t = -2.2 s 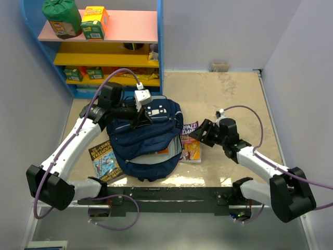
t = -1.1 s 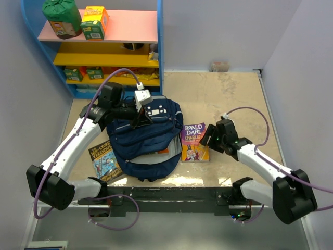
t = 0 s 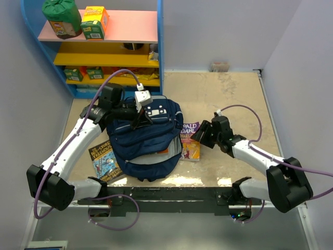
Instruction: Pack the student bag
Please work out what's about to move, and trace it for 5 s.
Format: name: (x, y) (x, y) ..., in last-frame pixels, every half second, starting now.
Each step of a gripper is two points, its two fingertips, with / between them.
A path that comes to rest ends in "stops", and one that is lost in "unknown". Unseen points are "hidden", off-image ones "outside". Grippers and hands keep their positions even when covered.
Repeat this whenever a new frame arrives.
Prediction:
purple and orange Roald Dahl book: (187, 142) (183, 141) (183, 141) (184, 142) (189, 133) (188, 144) (175, 152) (167, 146) (161, 145) (157, 144) (158, 140)
robot's left gripper: (152, 122)/(152, 122) (152, 121)/(152, 122) (152, 122)/(152, 122) (152, 122)/(152, 122) (152, 120)/(152, 120) (152, 111)/(152, 111) (154, 115)/(154, 115) (153, 117)/(153, 118) (151, 120)/(151, 120) (151, 120)/(151, 120) (156, 112)/(156, 112)
robot's right gripper: (191, 138)/(198, 141) (182, 134)/(188, 138) (186, 138)/(189, 140) (189, 139)/(189, 139) (196, 126)/(196, 126) (194, 140)/(194, 140) (181, 145)/(181, 145) (173, 136)/(173, 136) (156, 143)/(164, 148) (160, 153)/(160, 153) (145, 167)/(151, 164)

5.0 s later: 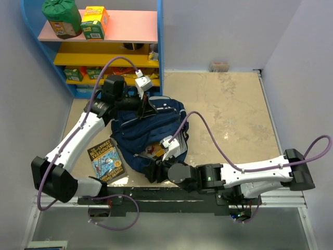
navy blue backpack: (149, 134) (154, 133) (155, 133) (155, 132) (155, 132) (156, 132) (163, 130) (159, 129) (156, 132) stops
purple and orange Roald Dahl book: (158, 140) (167, 138) (168, 138) (167, 137) (167, 137) (169, 137) (177, 134) (171, 133) (167, 136) (169, 136) (170, 136)
black and blue Treehouse book: (106, 161) (106, 161) (106, 161) (106, 161) (104, 162) (113, 164) (119, 165) stops
robot's left gripper: (158, 111)/(158, 111) (167, 109)/(167, 109) (166, 109)/(166, 109) (164, 108)/(164, 108) (163, 109)/(163, 109) (162, 109)/(162, 109) (164, 104)/(164, 104) (163, 101)/(163, 101) (162, 103)/(162, 103) (163, 104)/(163, 104) (165, 105)/(165, 105)
robot's right gripper: (142, 168)/(149, 164) (120, 192)/(132, 179) (110, 175)/(123, 164) (108, 169)/(121, 160) (115, 163)/(118, 161) (121, 163)/(121, 163) (153, 166)/(153, 166) (126, 165)/(139, 158) (114, 159)/(130, 152) (117, 158)/(132, 150) (118, 158)/(132, 151)

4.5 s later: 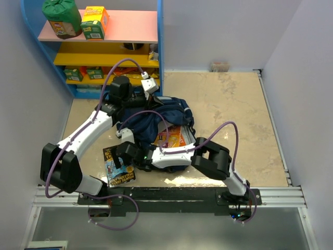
purple and orange Roald Dahl book: (169, 136) (170, 136) (171, 136) (175, 135) (178, 135) (178, 135) hidden (168, 137) (160, 140) (159, 140) hidden
black and blue Treehouse book: (119, 165) (119, 165) (116, 164) (121, 166) (132, 163) (149, 156) (181, 151) (193, 153) (178, 159) (170, 169) (170, 155)
robot's left gripper: (163, 104)/(163, 104) (165, 105)/(165, 106) (166, 105)/(166, 105) (168, 104)/(168, 104) (169, 104)/(169, 104) (169, 105)/(169, 105) (167, 105)/(167, 105) (162, 112)/(162, 113) (158, 122)/(158, 122) (161, 117)/(161, 117) (165, 125)/(165, 125)
robot's right gripper: (117, 158)/(133, 150) (118, 157)/(132, 151) (124, 150)/(124, 150) (130, 154)/(130, 154) (134, 157)/(134, 157) (158, 145)/(158, 145) (197, 136)/(197, 136) (205, 142)/(205, 142) (192, 150)/(192, 150) (183, 160)/(183, 160) (182, 142)/(182, 142)

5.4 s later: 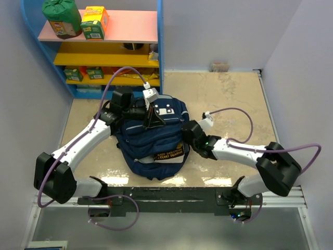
black and blue Treehouse book: (168, 141) (165, 142) (166, 143) (166, 143) (166, 143) (160, 140) (159, 141) (160, 142) hidden hidden hidden
robot's right gripper: (178, 130)/(178, 130) (169, 131)/(179, 138) (180, 134)/(182, 134) (179, 158)/(179, 158) (177, 168)/(177, 168) (170, 156)/(170, 156) (160, 161)/(160, 161) (163, 167)/(163, 167) (166, 167)/(166, 167) (165, 159)/(165, 159) (161, 155)/(161, 155)

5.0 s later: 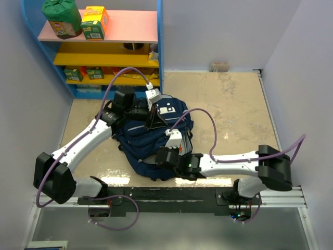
navy blue backpack: (153, 137) (156, 139) (156, 141) (157, 140) (158, 140) (157, 139) (157, 135) (158, 134) (158, 135) (158, 141) (161, 142)
robot's left gripper: (168, 124)/(168, 124) (169, 126)/(171, 139) (152, 122)/(153, 140) (146, 140)/(143, 156) (159, 148)/(159, 149) (165, 131)/(166, 143) (135, 122)/(139, 135) (130, 125)/(135, 138) (128, 127)/(133, 139) (128, 127)/(132, 139) (142, 140)/(139, 157)
robot's right gripper: (160, 154)/(160, 154) (148, 174)/(155, 171) (159, 183)/(167, 181) (159, 187)/(163, 186) (178, 180)/(178, 180) (137, 183)/(146, 176) (128, 176)/(136, 168) (135, 172)/(136, 170) (136, 174)/(136, 174) (147, 172)/(147, 172) (163, 150)/(163, 150)

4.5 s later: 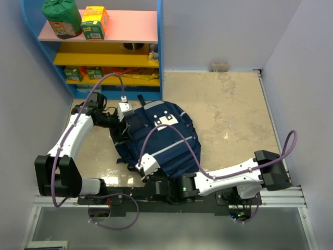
navy blue backpack: (158, 141) (161, 142) (162, 140) (164, 136) stops
robot's left gripper: (128, 127)/(132, 139) (142, 141)/(140, 158) (152, 155)/(146, 174) (158, 138)/(159, 156) (155, 134)/(157, 152) (157, 155)/(152, 173) (155, 156)/(151, 171) (153, 166)/(148, 179) (156, 162)/(154, 168) (154, 161)/(154, 161) (152, 160)/(152, 160)
robot's right gripper: (149, 172)/(149, 172) (164, 148)/(164, 148) (166, 155)/(166, 155) (171, 167)/(171, 167) (173, 172)/(176, 171) (174, 172)/(177, 171) (175, 172)/(178, 170) (175, 171)/(178, 170) (173, 172)/(176, 171) (167, 172)/(171, 169) (164, 171)/(167, 168)

